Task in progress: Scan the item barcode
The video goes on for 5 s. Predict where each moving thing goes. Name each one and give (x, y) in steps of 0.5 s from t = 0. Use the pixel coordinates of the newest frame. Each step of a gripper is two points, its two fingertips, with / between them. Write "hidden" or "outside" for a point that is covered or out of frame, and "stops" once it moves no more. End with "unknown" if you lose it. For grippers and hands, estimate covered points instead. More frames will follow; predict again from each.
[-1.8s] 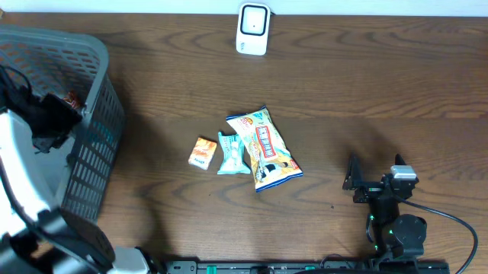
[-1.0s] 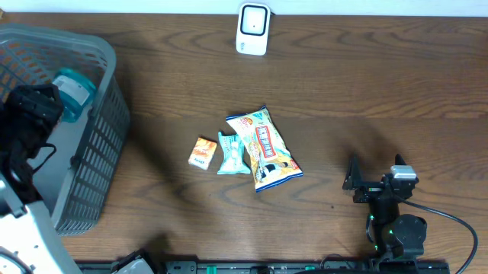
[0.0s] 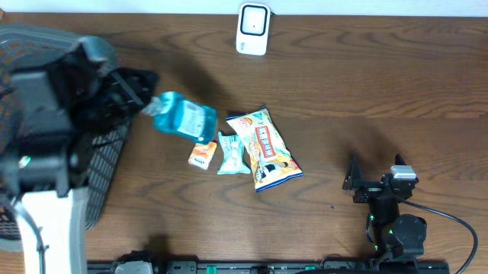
blue mouthwash bottle: (181, 117) (227, 115) (263, 120) (286, 137) (308, 153) (318, 160) (320, 162) stops
robot's left gripper: (154, 82)/(161, 75) (218, 81)/(227, 77) (253, 87)/(261, 84) (281, 93)/(290, 91) (297, 113)/(305, 112) (281, 113)/(312, 110) (261, 96)/(298, 97) (217, 84)/(259, 85) (188, 76)/(232, 72) (150, 65)/(173, 58) (104, 39)/(120, 32)

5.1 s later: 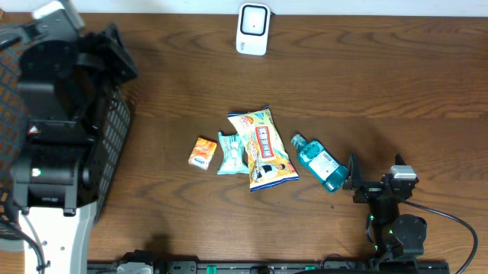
red candy bar: (56, 118) (56, 118) (56, 118) (56, 118) (56, 118) (57, 119) (85, 106) (154, 75) (253, 79) (312, 100) (323, 113)
robot's left gripper: (88, 32)/(108, 21) outside/(17, 52) (35, 133)/(36, 94) (58, 133)/(50, 99) (59, 127)/(50, 94) (63, 122)/(62, 121) (22, 98)/(22, 96) (111, 53)/(112, 52) (277, 71)/(278, 71) (321, 100)/(322, 100) (304, 118)/(327, 110)

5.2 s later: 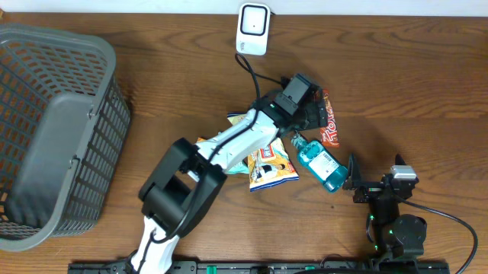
robot's left gripper: (299, 118)/(327, 113) (209, 20)/(256, 20) (110, 16)/(173, 17) (65, 66)/(135, 63) (0, 109)/(79, 97) outside/(56, 113) outside/(56, 188) outside/(49, 254) outside outside/(39, 247) outside/(43, 225)
robot's right gripper: (354, 154)/(395, 155) (354, 154)/(395, 155) (354, 154)/(395, 155) (354, 154)/(395, 155) (354, 154)/(395, 155) (354, 154)/(395, 155) (352, 154)/(393, 155) (336, 159)/(361, 156) (321, 171)/(342, 160) (329, 152)/(359, 148) (278, 139)/(316, 131)

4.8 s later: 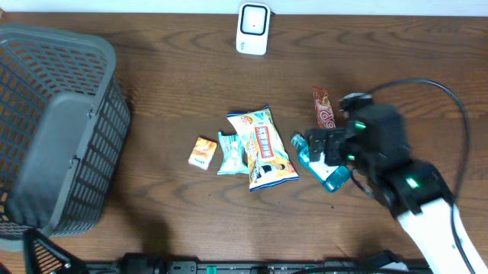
yellow snack bag: (264, 148) (264, 148) (264, 148) (267, 148) (251, 143) (241, 142) (233, 142) (263, 142) (268, 85) (282, 32) (279, 20)
robot's left gripper: outside/(26, 230) (11, 258)/(55, 225) (17, 253)/(61, 220) (20, 248)/(65, 218) (22, 246)/(67, 216) (22, 246)/(67, 216) (22, 246)/(67, 216) (22, 246)/(67, 216) (22, 246)/(67, 216) (22, 246)/(67, 216) (27, 239)/(72, 209)
robot's right gripper: (308, 132)/(347, 130) (251, 155)/(286, 142) (243, 147)/(271, 136) (262, 155)/(275, 149) (250, 146)/(253, 145) (231, 148)/(232, 147) (233, 155)/(234, 155) (264, 149)/(265, 147) (277, 84)/(279, 83) (284, 30)/(286, 29) (279, 20)/(280, 19)

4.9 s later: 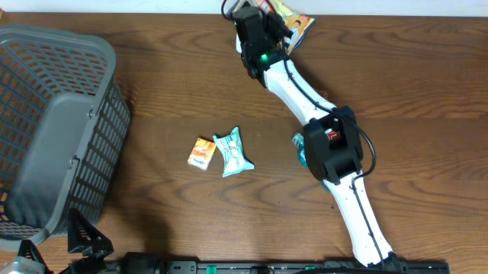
yellow snack bag: (278, 20) (285, 20) (304, 24) (384, 42) (435, 70) hidden hidden hidden hidden hidden hidden
robot's left gripper: (27, 239)/(72, 209) (27, 239)/(72, 209) (27, 239)/(72, 209) (27, 239)/(72, 209) (27, 239)/(72, 209) (27, 239)/(72, 209) (13, 250)/(57, 213) stops
robot's right gripper: (278, 18)/(279, 17) (291, 14)/(292, 13) (289, 19)/(290, 18) (349, 29)/(350, 28) (464, 96)/(465, 96) outside outside (451, 66)/outside (319, 74)/(349, 69) (315, 120)/(334, 117) (330, 121)/(339, 119)

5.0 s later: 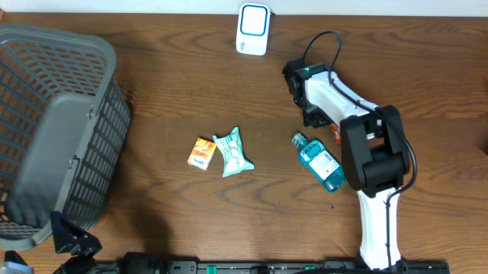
blue mouthwash bottle: (322, 163) (322, 163) (322, 163) (322, 163) (322, 163) (322, 163) (316, 180) stops
red candy bar: (329, 116) (332, 116) (296, 121) (296, 121) (296, 120) (298, 117) (269, 136) (252, 120) (249, 117) (251, 151) (252, 151)
small orange tissue pack: (202, 153) (202, 153) (202, 153) (202, 153) (202, 153) (202, 153) (202, 153) (202, 153) (202, 153) (196, 158) (191, 162)
robot's right gripper: (330, 121)/(339, 119) (336, 129)/(336, 129) (297, 121)/(297, 121) (278, 125)/(294, 114) (290, 128)/(308, 113) (299, 123)/(299, 123) (266, 140)/(266, 140) (249, 126)/(249, 126) (247, 123)/(247, 123) (250, 156)/(250, 156) (253, 151)/(253, 151)

